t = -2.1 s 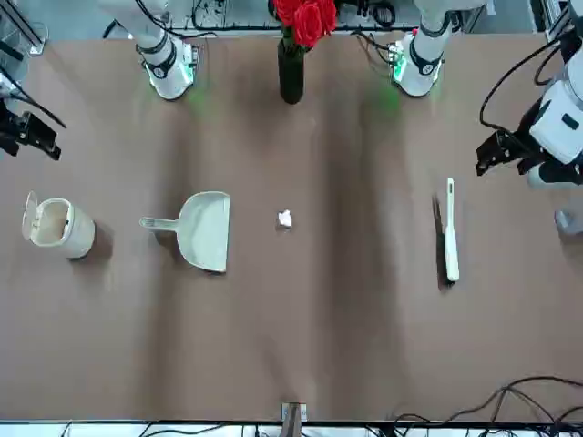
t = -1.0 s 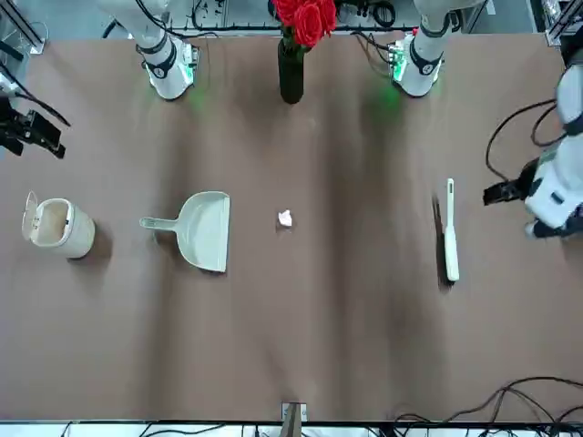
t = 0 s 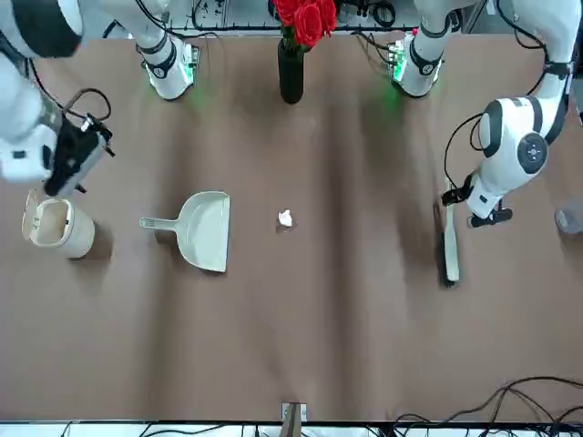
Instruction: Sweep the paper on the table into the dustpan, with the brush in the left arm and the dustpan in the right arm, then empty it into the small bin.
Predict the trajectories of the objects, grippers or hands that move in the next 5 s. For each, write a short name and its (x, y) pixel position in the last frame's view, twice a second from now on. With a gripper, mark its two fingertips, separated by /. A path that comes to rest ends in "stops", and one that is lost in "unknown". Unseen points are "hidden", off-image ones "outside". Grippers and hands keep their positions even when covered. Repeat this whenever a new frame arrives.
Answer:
pale green dustpan: (198, 230) (198, 230) (198, 230) (198, 230) (198, 230) (198, 230) (198, 231) (201, 230) (213, 226) (227, 224) (236, 225)
pale green hand brush: (450, 236) (450, 236) (450, 236) (458, 239) (455, 237) (421, 228) (374, 212) (335, 201) (320, 197) (314, 192) (306, 188)
left gripper: (109, 157)/(114, 150) (113, 221)/(123, 193) (139, 228)/(146, 206) (153, 237)/(158, 213) (156, 240)/(160, 218) (157, 239)/(160, 220) (159, 234)/(161, 222) (165, 233)/(165, 224) (176, 228)/(177, 219) (190, 223)/(191, 214) (200, 225)/(200, 216)
right gripper: (442, 198)/(456, 203) (441, 197)/(460, 200) (443, 198)/(458, 200) (447, 199)/(456, 199) (446, 198)/(455, 198) (416, 188)/(425, 189) (371, 176)/(380, 177) (332, 168)/(342, 168) (316, 165)/(325, 165) (310, 160)/(319, 160) (302, 156)/(312, 156)

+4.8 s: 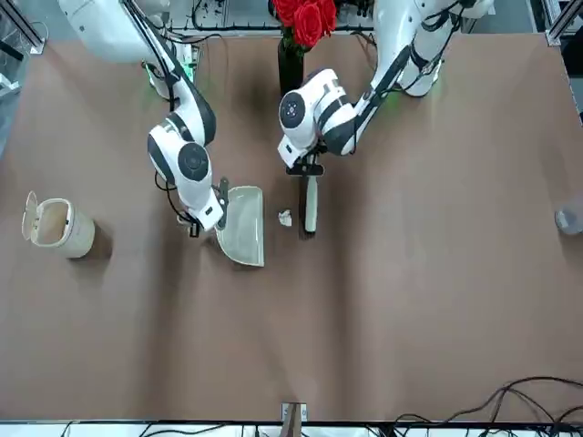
pale green dustpan: (234, 225) (239, 224) (243, 224) (246, 224) (249, 225) (251, 225) (252, 225) (249, 228) (244, 230) (232, 235) (198, 250)
pale green hand brush: (311, 188) (299, 187) (288, 185) (281, 189) (274, 193) (274, 196) (299, 205) (355, 223) (408, 232) (437, 226) (434, 222)
crumpled white paper: (285, 218) (281, 218) (277, 217) (270, 221) (264, 226) (262, 228) (263, 228) (260, 231) (255, 233) (244, 237) (210, 252)
left gripper: (198, 225)/(199, 216) (202, 225)/(203, 216) (207, 226)/(208, 217) (210, 226)/(211, 217) (213, 226)/(214, 217) (215, 226)/(216, 217) (216, 227)/(216, 218) (213, 233)/(213, 223) (207, 237)/(207, 228) (193, 239)/(193, 230) (160, 238)/(163, 230)
right gripper: (307, 157)/(316, 157) (296, 155)/(305, 155) (284, 153)/(293, 153) (277, 156)/(286, 156) (270, 159)/(279, 158) (269, 161)/(278, 160) (291, 169)/(301, 168) (346, 184)/(355, 184) (400, 190)/(409, 189) (428, 182)/(437, 182) (427, 181)/(436, 181)

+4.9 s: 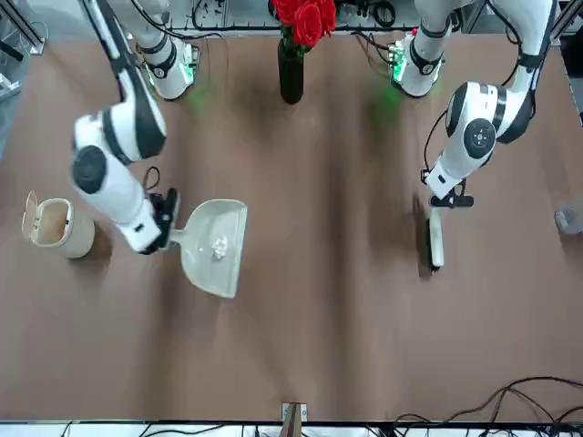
pale green dustpan: (207, 246) (162, 267) (116, 289) (79, 300) (62, 294) (57, 283) (51, 271) (66, 255) (61, 239) (59, 229) (63, 227)
crumpled white paper: (220, 248) (174, 270) (128, 292) (91, 306) (72, 302) (62, 289) (51, 276) hidden (51, 210) (53, 203) (59, 200)
left gripper: (168, 239)/(169, 230) (132, 234)/(138, 228) (96, 230)/(106, 226) (83, 227)/(94, 228) (86, 228)/(96, 228) (90, 229)/(99, 226) (95, 230)/(101, 223) (96, 218)/(100, 209) (88, 202)/(93, 193) (81, 195)/(86, 186) (77, 193)/(81, 185)
right gripper: (427, 180)/(436, 180) (424, 182)/(437, 183) (420, 184)/(437, 186) (429, 189)/(444, 195) (450, 185)/(460, 195) (472, 174)/(478, 184) (495, 163)/(497, 173) (487, 162)/(491, 171) (479, 170)/(482, 179) (483, 182)/(486, 191) (490, 184)/(493, 193)

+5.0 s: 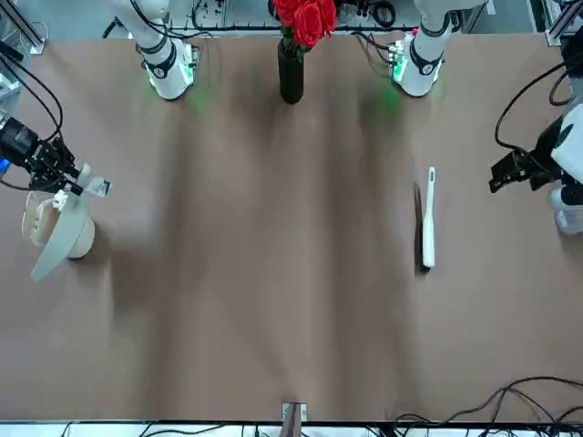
pale green dustpan: (63, 227) (55, 227) (48, 225) (41, 224) (38, 223) (41, 224) (71, 236) (103, 251) (147, 252) (189, 249) (205, 234)
left gripper: (77, 193)/(81, 185) (66, 193)/(68, 184) (54, 191)/(56, 182) (42, 189)/(45, 180) (37, 188)/(39, 180) (42, 189)/(45, 181) (80, 188)/(85, 181) (106, 186)/(116, 182) (130, 191)/(139, 187) (152, 203)/(159, 196) (166, 215)/(170, 207)

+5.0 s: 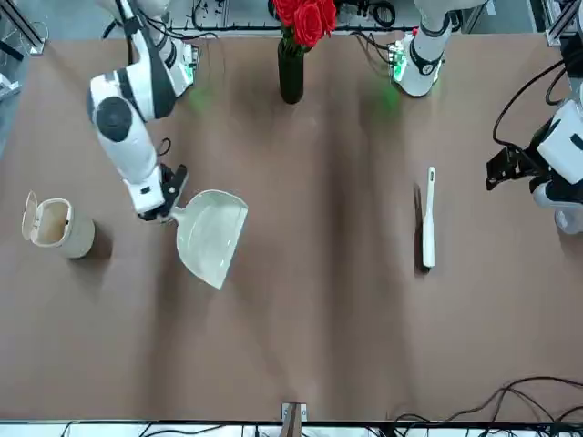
pale green dustpan: (205, 234) (213, 208) (215, 209) (213, 212) (207, 220) stops
left gripper: (166, 215)/(170, 207) (174, 209)/(176, 200) (177, 211)/(178, 202) (177, 215)/(178, 206) (169, 223)/(170, 214) (168, 227)/(169, 212) (156, 236)/(161, 214) (128, 220)/(137, 199) (90, 186)/(105, 170) (69, 164)/(73, 155) (52, 164)/(55, 155)

